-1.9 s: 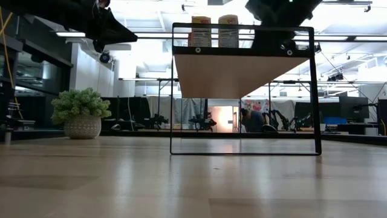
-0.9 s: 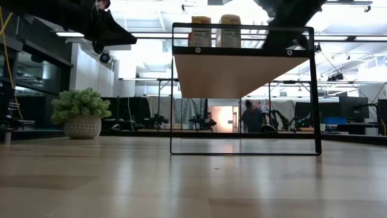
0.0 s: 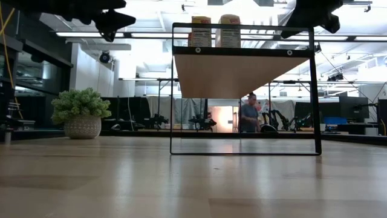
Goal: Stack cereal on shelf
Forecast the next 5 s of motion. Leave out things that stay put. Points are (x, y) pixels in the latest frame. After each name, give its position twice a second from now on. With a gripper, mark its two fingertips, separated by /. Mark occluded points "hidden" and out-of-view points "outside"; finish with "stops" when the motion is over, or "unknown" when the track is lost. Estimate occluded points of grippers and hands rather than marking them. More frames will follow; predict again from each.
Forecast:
red mini cereal box: hidden hidden hidden hidden hidden hidden hidden hidden (215, 8) (206, 20) (206, 27)
robot's left gripper: (134, 20)/(125, 7) (109, 1)/outside outside outside outside outside outside outside (213, 9)/(218, 3) (200, 24)/(205, 17) (212, 37)/(217, 31)
robot's right gripper: (282, 36)/(282, 36) (282, 36)/(282, 36) (283, 38)/(283, 38) (284, 39)/(284, 39) (284, 39)/(284, 39) (284, 39)/(284, 39) (283, 39)/(283, 39) (282, 39)/(282, 39) (280, 52)/(280, 52) stops

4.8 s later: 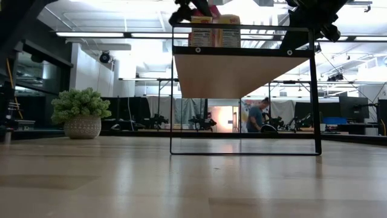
red mini cereal box: (207, 24) (205, 32) (204, 39) (204, 41) stops
robot's left gripper: (205, 27)/(210, 21) (212, 40)/(217, 34) (213, 46)/(219, 39) (215, 47)/(222, 38) (203, 9)/outside (181, 6)/(181, 6) (157, 7)/(157, 7) (155, 14)/(155, 14) stops
robot's right gripper: (280, 53)/(280, 53) (280, 53)/(280, 53) (279, 52)/(279, 52) (279, 52)/(279, 52) (269, 50)/(269, 50) (256, 55)/(256, 55) (245, 59)/(245, 59) (235, 67)/(235, 67) (230, 63)/(230, 63) (226, 58)/(226, 58) (225, 55)/(225, 55)

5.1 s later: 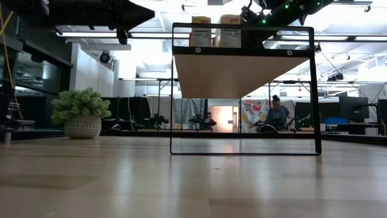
robot's left gripper: (155, 14)/(155, 14) (155, 15)/(155, 15) (155, 18)/(155, 18) (155, 18)/(155, 18) (155, 20)/(155, 20) (155, 21)/(155, 21) (155, 23)/(155, 23) stops
robot's right gripper: (225, 55)/(225, 55) (252, 45)/(252, 45) (266, 25)/(267, 30) (357, 13)/(374, 26) outside outside outside outside outside outside outside

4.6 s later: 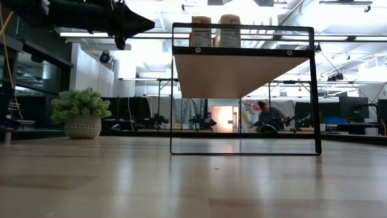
pinkish mini cereal box: hidden hidden hidden hidden hidden hidden hidden hidden hidden (241, 17) (233, 35)
robot's left gripper: (155, 25)/(155, 25) (155, 25)/(155, 25) (155, 26)/(155, 26) (154, 27)/(154, 27) (154, 27)/(154, 27) (154, 27)/(154, 27) (154, 27)/(154, 27) (154, 27)/(154, 27) (154, 27)/(154, 27) (154, 31)/(154, 31) (154, 33)/(154, 33)
robot's right gripper: outside outside outside outside outside outside outside outside outside (235, 0)/(246, 1) (213, 31)/(222, 33)

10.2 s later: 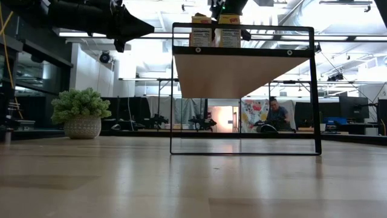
robot's left gripper: (154, 30)/(154, 30) (154, 30)/(154, 30) (154, 37)/(154, 37) (169, 60)/(169, 60) (181, 71)/(181, 71) (187, 75)/(187, 75) (174, 47)/(174, 47) (110, 22)/(110, 22) (101, 28)/(100, 28) (102, 33)/(102, 33) (102, 33)/(102, 33)
robot's right gripper: (206, 51)/(217, 55) (206, 45)/(222, 49) (228, 39)/(242, 42) (263, 49)/(267, 47) (265, 61)/(265, 61) (266, 50)/(266, 50) (271, 52)/(271, 52) (270, 52)/(270, 52) (279, 44)/(279, 44) (294, 46)/(294, 46) (301, 61)/(301, 61)

